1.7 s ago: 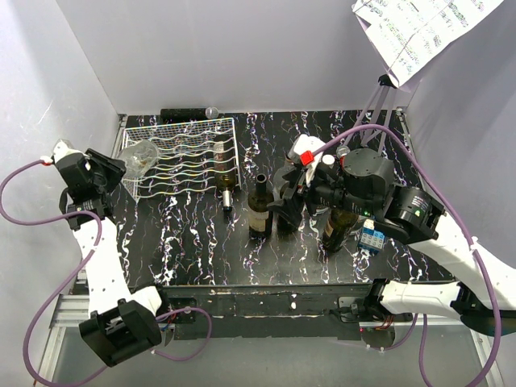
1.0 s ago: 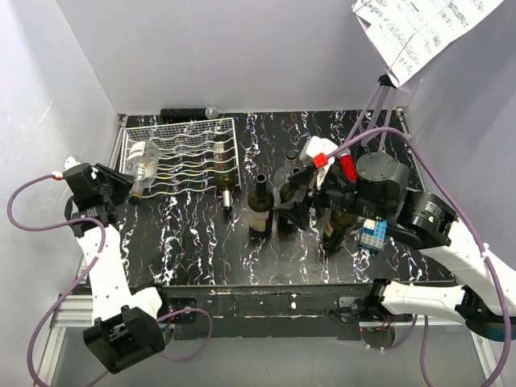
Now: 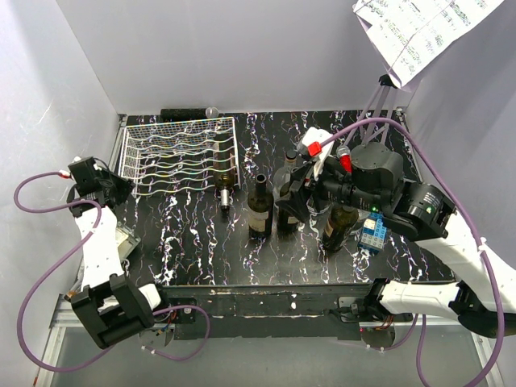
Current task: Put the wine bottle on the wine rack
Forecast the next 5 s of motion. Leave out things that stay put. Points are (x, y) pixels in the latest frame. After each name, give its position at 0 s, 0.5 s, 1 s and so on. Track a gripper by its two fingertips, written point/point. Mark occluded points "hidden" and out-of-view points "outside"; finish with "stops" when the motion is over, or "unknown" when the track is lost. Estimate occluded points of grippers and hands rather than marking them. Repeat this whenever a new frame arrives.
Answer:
clear glass wine bottle: (110, 256) (113, 262) (121, 266) (131, 269) (134, 270) (133, 269) (131, 267) (135, 271) (141, 275) (150, 270) (157, 256)
robot's left gripper: (135, 183)/(135, 183) (126, 198)/(142, 174) (121, 140)/(144, 124) (143, 186)/(166, 170) (148, 244)/(173, 225) (139, 250)/(161, 228) (110, 262)/(113, 233) (122, 283)/(118, 259) (123, 293)/(116, 269) (133, 289)/(129, 270) (143, 281)/(134, 258)
robot's right gripper: (276, 201)/(293, 174) (283, 195)/(302, 168) (308, 148)/(340, 127) (292, 164)/(317, 137) (248, 194)/(265, 166) (246, 204)/(262, 178) (259, 206)/(275, 179) (264, 214)/(279, 188) (267, 216)/(282, 190) stops

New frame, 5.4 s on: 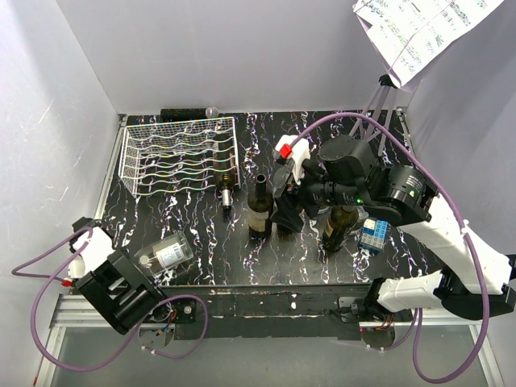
clear glass wine bottle: (157, 256) (156, 253) (164, 247) (168, 221) (183, 216) (203, 222) (208, 223) stops
robot's left gripper: (134, 280)/(131, 268) (130, 267)/(130, 258) (139, 245)/(141, 237) (145, 194)/(152, 188) (179, 184)/(188, 184) (205, 194)/(212, 198) (198, 183)/(224, 197) (167, 173)/(197, 179) (123, 183)/(156, 171) (100, 195)/(133, 180) (116, 204)/(148, 193)
robot's right gripper: (271, 218)/(286, 191) (272, 218)/(287, 191) (264, 217)/(279, 191) (263, 214)/(279, 188) (264, 209)/(280, 183) (263, 207)/(280, 182) (260, 208)/(278, 183) (234, 193)/(253, 169) (203, 196)/(223, 174) (194, 205)/(213, 185) (194, 212)/(208, 196)

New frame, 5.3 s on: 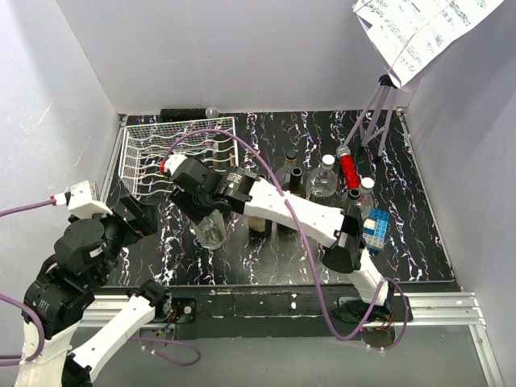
clear glass wine bottle: (208, 223) (209, 223) (213, 224) (216, 226) (218, 228) (220, 231) (223, 232) (226, 233) (229, 233) (223, 231) (221, 232)
robot's left gripper: (127, 214)/(157, 203) (142, 223)/(171, 215) (169, 242)/(194, 232) (176, 248)/(199, 235) (180, 250)/(203, 237) (208, 264)/(220, 253) (219, 260)/(229, 249) (223, 260)/(231, 246) (223, 260)/(233, 244) (218, 256)/(228, 238) (198, 248)/(210, 229)
robot's right gripper: (193, 214)/(207, 198) (196, 211)/(205, 202) (209, 215)/(219, 207) (216, 227)/(227, 220) (214, 217)/(225, 211) (220, 227)/(230, 221) (222, 226)/(231, 220) (222, 225)/(232, 220) (227, 226)/(236, 221) (241, 248)/(241, 248) (251, 259)/(260, 249)

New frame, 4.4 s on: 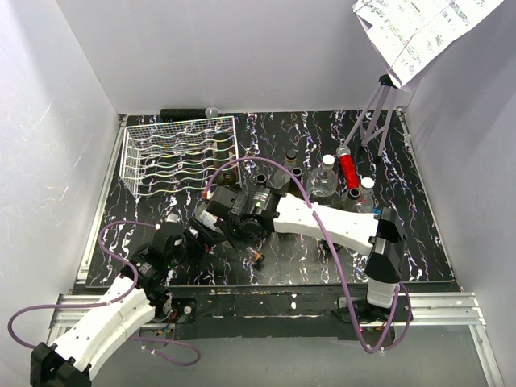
clear glass wine bottle: (223, 231) (221, 231) (219, 232) (218, 232) (216, 232) (216, 231) (216, 230) (218, 228) (222, 225) (216, 221) (204, 210)
robot's left gripper: (219, 255)/(228, 238) (204, 251)/(216, 232) (181, 242)/(196, 222) (175, 247)/(192, 226) (171, 249)/(188, 228) (172, 245)/(190, 226) (173, 244)/(192, 225) (172, 244)/(191, 224) (171, 243)/(189, 223) (166, 242)/(184, 223) (160, 239)/(179, 220)
robot's right gripper: (240, 248)/(240, 248) (251, 254)/(257, 248) (238, 263)/(252, 248) (235, 262)/(248, 247) (234, 262)/(244, 249) (236, 256)/(248, 244) (237, 255)/(247, 245) (239, 249)/(249, 239) (248, 246)/(257, 236) (243, 243)/(252, 232) (235, 237)/(245, 227)

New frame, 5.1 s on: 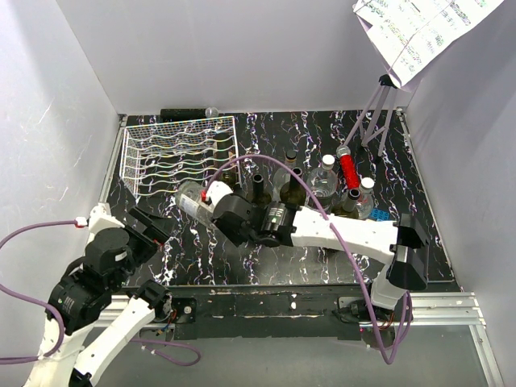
clear glass wine bottle: (201, 207) (187, 168) (182, 135) (196, 134) (203, 127) (211, 126) (217, 134) (219, 138) stops
robot's left gripper: (156, 238)/(175, 219) (152, 234)/(171, 216) (152, 233)/(171, 214) (157, 236)/(177, 217) (158, 242)/(178, 223) (159, 244)/(179, 226) (159, 245)/(179, 226) (159, 246)/(179, 228) stops
robot's right gripper: (230, 231)/(240, 220) (211, 198)/(223, 188) (208, 165)/(220, 157) (214, 163)/(225, 155) (211, 157)/(223, 152) (219, 153)/(231, 150) (221, 165)/(233, 161) (225, 167)/(237, 164) (224, 163)/(235, 160) stops

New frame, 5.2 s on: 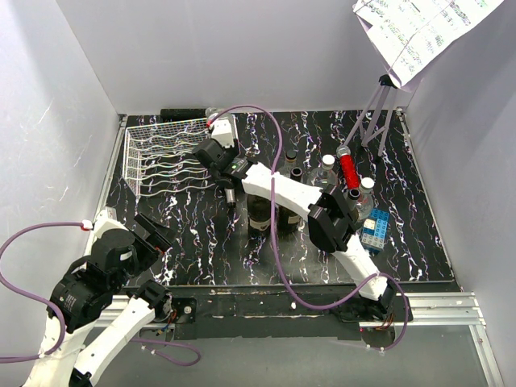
dark wine bottle with cream label: (259, 209) (259, 209) (259, 209) (259, 209) (259, 209) (259, 209) (259, 209) (258, 209) (250, 210) (221, 215) (207, 219)
robot's left gripper: (157, 249)/(177, 230) (157, 250)/(177, 230) (157, 247)/(177, 228) (161, 237)/(183, 222) (208, 196)/(231, 200) (237, 172)/(256, 187) (255, 179)/(272, 195) (262, 181)/(266, 186) (254, 185)/(259, 189) (218, 192)/(224, 195) (198, 194)/(207, 196)
robot's right gripper: (222, 160)/(237, 158) (219, 155)/(240, 153) (217, 134)/(245, 132) (215, 125)/(245, 118) (306, 125)/(340, 121) (330, 150)/(361, 147) (330, 157)/(359, 155) (352, 164)/(382, 166) (338, 164)/(364, 162) (288, 173)/(306, 162) (279, 174)/(298, 163)

